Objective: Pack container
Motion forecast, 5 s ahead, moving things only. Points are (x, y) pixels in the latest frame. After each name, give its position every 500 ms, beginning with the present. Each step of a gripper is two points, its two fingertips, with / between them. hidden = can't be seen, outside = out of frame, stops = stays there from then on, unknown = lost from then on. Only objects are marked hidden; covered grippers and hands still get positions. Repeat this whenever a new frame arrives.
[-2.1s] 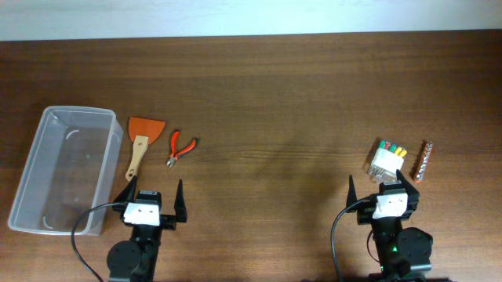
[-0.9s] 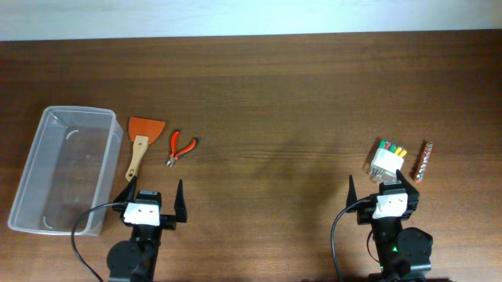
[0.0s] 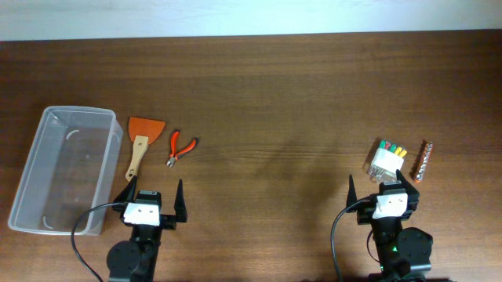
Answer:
clear plastic container: (67, 170) (67, 170) (67, 170) (67, 170) (67, 170) (67, 170) (67, 170) (67, 170) (67, 170) (72, 157) (76, 135)
robot's left gripper: (136, 177)/(179, 181) (136, 178)/(178, 181) (97, 162)/(143, 153) (106, 151)/(148, 139) (73, 215)/(97, 174) (27, 251)/(29, 204) (47, 255)/(54, 215) (49, 246)/(55, 218) (47, 238)/(52, 221) (56, 222)/(57, 219) (59, 215)/(59, 214)
robot's right gripper: (352, 176)/(395, 171) (353, 174)/(394, 173) (357, 157)/(398, 160) (352, 143)/(394, 147) (351, 144)/(393, 146) (351, 149)/(393, 150) stops

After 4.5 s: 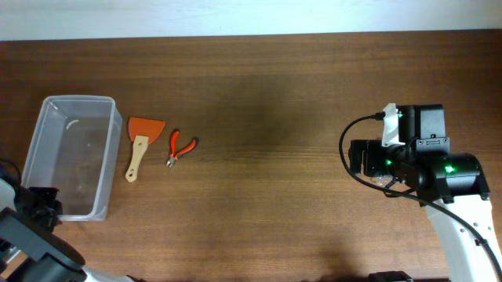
clear plastic container: (72, 157) (76, 135) (104, 105) (202, 89) (256, 134) (263, 150) (262, 161) (259, 161) stops
robot's left gripper: (56, 222)/(57, 219) (59, 215)/(59, 214) (53, 152)/(53, 151) (167, 98)/(167, 98) (199, 125)/(199, 125) (205, 148)/(205, 148) (198, 159)/(205, 159) (191, 153)/(200, 154) (185, 110)/(194, 111) (105, 86)/(127, 82) (101, 88)/(123, 83)
robot's right gripper: (350, 153)/(392, 153) (350, 153)/(392, 153) (350, 152)/(392, 153) (353, 151)/(395, 152) (354, 150)/(397, 151) (355, 150)/(397, 151) (355, 151)/(398, 151) (355, 151)/(397, 151) (369, 157)/(373, 157) (347, 172)/(347, 172) (327, 208)/(327, 208)

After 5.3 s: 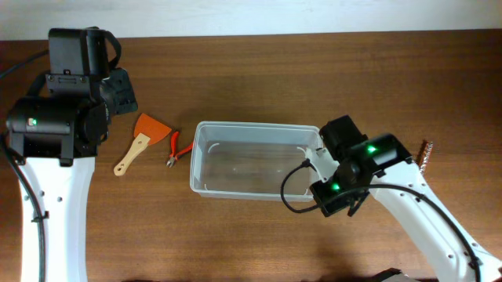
robot's left gripper: (102, 88)/(124, 84) (102, 90)/(125, 85) (102, 90)/(125, 85) (102, 90)/(125, 85) (96, 91)/(131, 84) (79, 95)/(119, 85) stops
robot's right gripper: (320, 205)/(320, 205) (314, 199)/(314, 199) (313, 203)/(313, 203) (309, 197)/(310, 197) (312, 170)/(338, 161) (410, 139)/(449, 166) (388, 140)/(419, 165) (374, 148)/(403, 171) (372, 149)/(401, 171) (376, 153)/(399, 170) (380, 158)/(395, 167)

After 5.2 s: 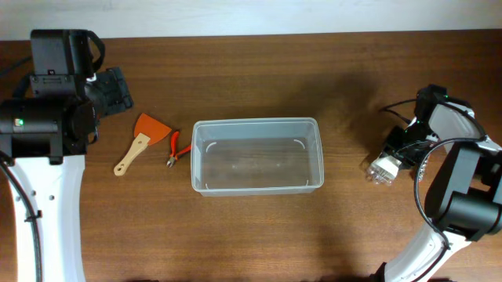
pack of colourful screwdrivers: (387, 164) (388, 164) (386, 141) (315, 109) (279, 154) (278, 164) stops
robot's left gripper: (80, 95)/(120, 84) (38, 106)/(78, 88) (34, 109)/(72, 91) (36, 108)/(74, 91) stops
robot's right gripper: (384, 159)/(393, 165) (383, 158)/(393, 165) (377, 129)/(389, 133) (288, 112)/(296, 101) (273, 156)/(275, 144) (273, 173)/(279, 146) (279, 135)/(299, 100) (429, 103)/(474, 120) (403, 143)/(438, 161) (410, 151)/(442, 170) (405, 155)/(436, 174)

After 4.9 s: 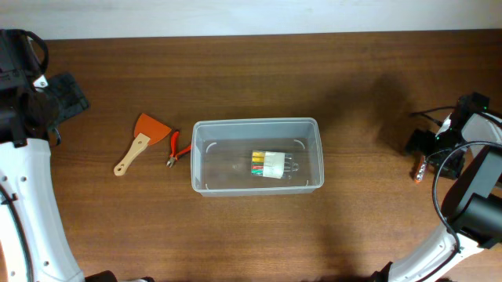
orange rail of metal sockets: (424, 161) (424, 161) (425, 162) (421, 158) hidden (276, 146) stops
robot's left gripper: (38, 111)/(76, 93) (38, 111)/(76, 93) (38, 111)/(76, 93) (38, 112)/(76, 94) (38, 112)/(76, 94) (38, 112)/(77, 94) (39, 115)/(78, 97) (51, 109)/(92, 99) (96, 147)/(127, 151) (119, 145)/(144, 156) (122, 150)/(146, 161)
robot's right gripper: (405, 154)/(437, 173) (414, 162)/(428, 169) (420, 164)/(422, 166) (416, 150)/(417, 151) (322, 117)/(323, 116) (275, 152)/(276, 148) (273, 169)/(280, 138) (311, 101)/(342, 73) (388, 88)/(433, 84) stops

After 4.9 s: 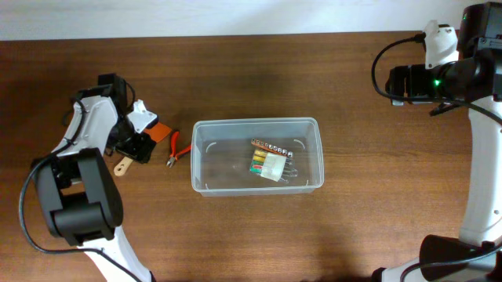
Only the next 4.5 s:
orange scraper with wooden handle: (143, 142) (143, 142) (143, 142) (143, 142) (142, 141) (141, 135) (145, 111) (202, 121) (257, 138) (253, 144)
robot's left gripper: (122, 149)/(146, 160) (115, 156)/(139, 166) (111, 156)/(136, 165) (120, 155)/(136, 161) (125, 157)/(131, 160) (126, 158)/(130, 159) (130, 137)/(135, 139) (221, 109)/(224, 114) (238, 146)/(240, 151) (237, 150)/(241, 162)

